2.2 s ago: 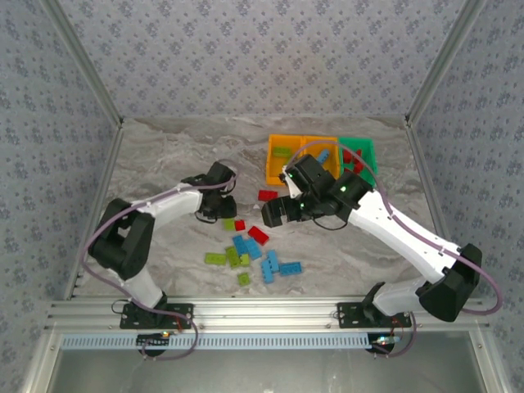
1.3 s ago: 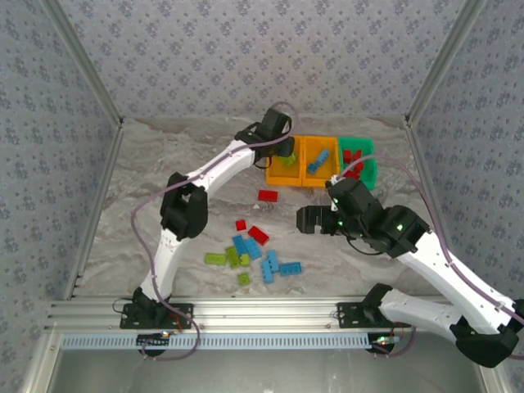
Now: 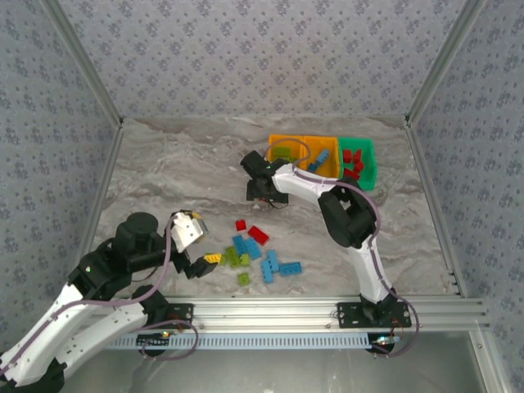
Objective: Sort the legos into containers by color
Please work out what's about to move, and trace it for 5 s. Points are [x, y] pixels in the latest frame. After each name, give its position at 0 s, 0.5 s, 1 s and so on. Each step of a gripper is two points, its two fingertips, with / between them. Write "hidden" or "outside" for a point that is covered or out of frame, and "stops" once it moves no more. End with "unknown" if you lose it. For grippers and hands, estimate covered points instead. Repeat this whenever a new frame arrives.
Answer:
long red lego brick: [268, 195] hidden hidden hidden [352, 157] stops
small red lego brick: [240, 224] [240, 224] hidden hidden [240, 224] [240, 224] [240, 224] hidden hidden hidden [360, 171]
robot's left gripper: [204, 222]/[220, 254] [211, 224]/[226, 255] [254, 222]/[264, 256] [242, 212]/[266, 235] [200, 213]/[229, 208] [214, 226]/[241, 218] [227, 229]/[245, 224] [257, 209]/[264, 208] [326, 164]/[332, 165] [355, 148]/[361, 149] [344, 157]/[359, 161]
robot's right gripper: [256, 195]/[279, 197] [268, 203]/[285, 203] [327, 172]/[345, 178] [352, 147]/[370, 156] [336, 162]/[362, 172] [288, 222]/[318, 221] [293, 223]/[324, 224] [301, 220]/[333, 223] [341, 216]/[372, 228] [342, 219]/[374, 232] [349, 225]/[381, 238]

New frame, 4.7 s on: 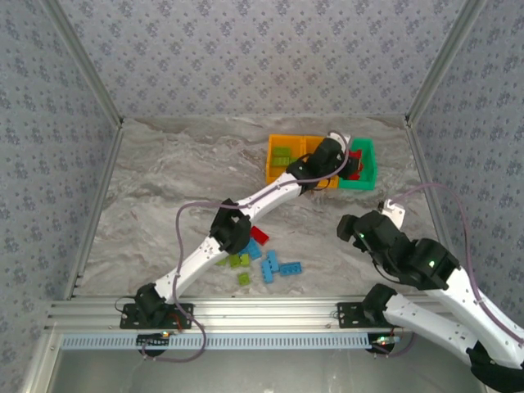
blue lego brick: [290, 268] [290, 268] [290, 268] hidden hidden hidden hidden [323, 174] stops
blue lego brick: [273, 260] [273, 260] [273, 260] [273, 260] [273, 259] [273, 258] [273, 257] [273, 257] [272, 257] [272, 255] [274, 247]
robot's left gripper: [349, 159]/[356, 161] [342, 155]/[357, 159] [279, 132]/[297, 139] [218, 197]/[238, 224] [213, 218]/[228, 251] [218, 217]/[232, 251] [199, 198]/[226, 220] [181, 204]/[212, 214] [188, 211]/[215, 230] [207, 226]/[225, 253] [211, 227]/[228, 254]
robot's right gripper: [346, 222]/[378, 235] [349, 225]/[381, 238] [320, 239]/[353, 243] [283, 272]/[312, 266] [283, 273]/[304, 268] [301, 240]/[318, 239] [318, 155]/[335, 158] [313, 155]/[336, 159] [276, 250]/[299, 243] [273, 263]/[288, 258] [274, 262]/[282, 259]

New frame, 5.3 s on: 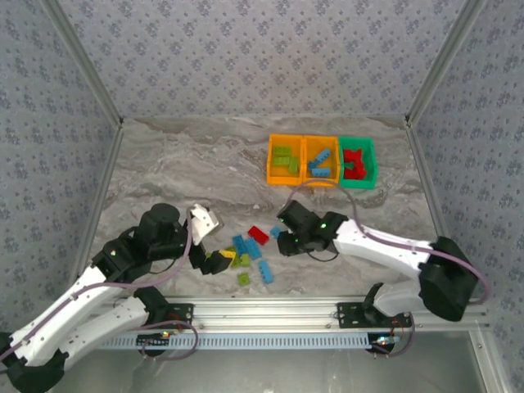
blue lego brick: [279, 236] [312, 157] [324, 157] stops
long red lego brick: [258, 235] [258, 235] [258, 235] [258, 235] [258, 235] [259, 234] [273, 221] [321, 181] [352, 162] [356, 168] [358, 168]
robot's left gripper: [219, 226]/[235, 253] [236, 220]/[255, 242] [216, 212]/[243, 225] [219, 220]/[240, 242] [217, 236]/[229, 268] [211, 236]/[224, 267] [206, 231]/[221, 262] [221, 215]/[242, 241] [214, 211]/[238, 232] [194, 221]/[225, 222] [191, 250]/[214, 234]
robot's right gripper: [283, 246]/[290, 244] [318, 163]/[325, 164] [315, 150]/[330, 152] [283, 214]/[299, 207] [262, 247]/[279, 234] [258, 243]/[271, 233] [270, 235]/[278, 231] [327, 180]/[336, 181] [349, 156]/[362, 160] [319, 162]/[340, 166] [277, 238]/[300, 231]

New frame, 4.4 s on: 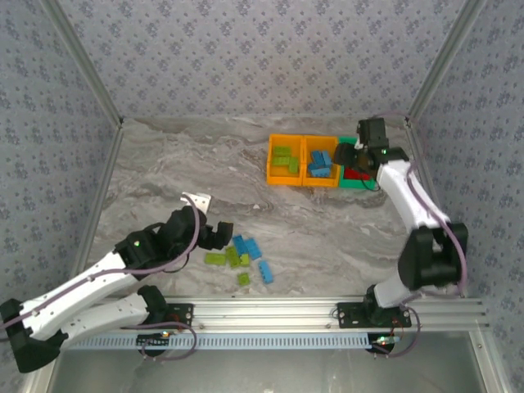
lime green lego brick: [215, 259] [215, 259] [215, 259] [214, 264] [213, 260] [269, 181] [282, 157] stops
robot's left gripper: [196, 216]/[227, 223] [193, 240]/[219, 227] [198, 269]/[215, 247] [207, 267]/[215, 255] [208, 261]/[213, 254] [263, 176]/[270, 173] [279, 146]/[291, 142] [234, 169]/[249, 167] [201, 212]/[224, 222] [206, 233]/[232, 241] [218, 236]/[243, 244]
robot's right gripper: [339, 156]/[357, 162] [276, 234]/[299, 227] [280, 236]/[304, 230] [284, 238]/[308, 232] [266, 242]/[290, 233] [292, 217]/[318, 213] [307, 221]/[334, 220] [277, 247]/[303, 241] [258, 274]/[275, 268] [267, 263]/[274, 261] [315, 180]/[322, 181]

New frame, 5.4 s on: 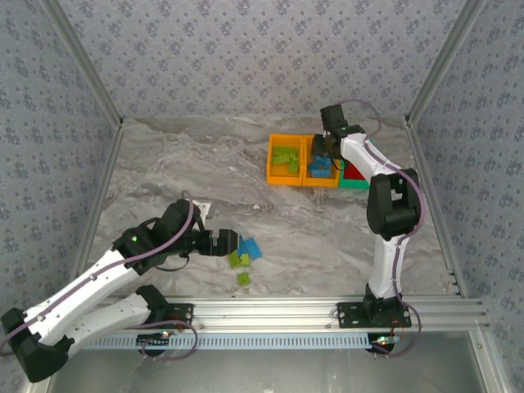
lime green lego brick: [232, 257] [232, 257] hidden hidden hidden hidden hidden [277, 151] stops
small lime green lego brick: [245, 260] [245, 260] [245, 260] [245, 260] [245, 260] [245, 260] [245, 260] [245, 260] [242, 259] [236, 258] [230, 259]
robot's left gripper: [209, 238]/[235, 240] [212, 251]/[234, 245] [219, 259]/[237, 253] [215, 263]/[230, 260] [214, 260]/[220, 259] [251, 201]/[257, 200] [278, 142]/[289, 142] [259, 153]/[273, 153] [198, 201]/[215, 214] [192, 222]/[211, 247] [193, 221]/[213, 247]
robot's right gripper: [318, 149]/[331, 151] [309, 158]/[332, 158] [314, 190]/[340, 189] [311, 192]/[337, 190] [296, 205]/[321, 200] [286, 230]/[309, 223] [307, 221]/[332, 219] [298, 229]/[324, 227] [256, 252]/[275, 246] [246, 256]/[262, 250] [251, 253]/[263, 248]

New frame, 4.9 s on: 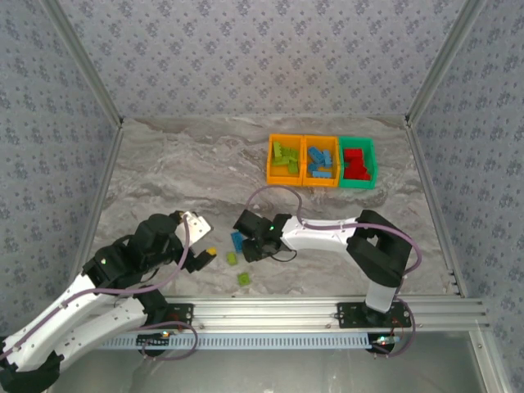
small lime green lego brick: [232, 258] [222, 262] [221, 262] [221, 263] [220, 263] [220, 263] [220, 263] [220, 263] [220, 263] hidden hidden
robot's left gripper: [193, 222]/[213, 247] [197, 224]/[216, 252] [212, 229]/[226, 260] [211, 211]/[235, 231] [193, 218]/[222, 225] [195, 226]/[221, 241] [186, 241]/[214, 246] [189, 240]/[217, 247] [203, 226]/[229, 227] [188, 245]/[211, 234] [201, 263]/[226, 256]
robot's right gripper: [250, 253]/[261, 249] [252, 254]/[264, 249] [267, 235]/[275, 233] [320, 173]/[329, 174] [314, 157]/[328, 159] [255, 221]/[273, 215] [235, 247]/[250, 241] [244, 241]/[252, 238] [308, 177]/[316, 177] [315, 160]/[331, 161] [281, 194]/[303, 188]

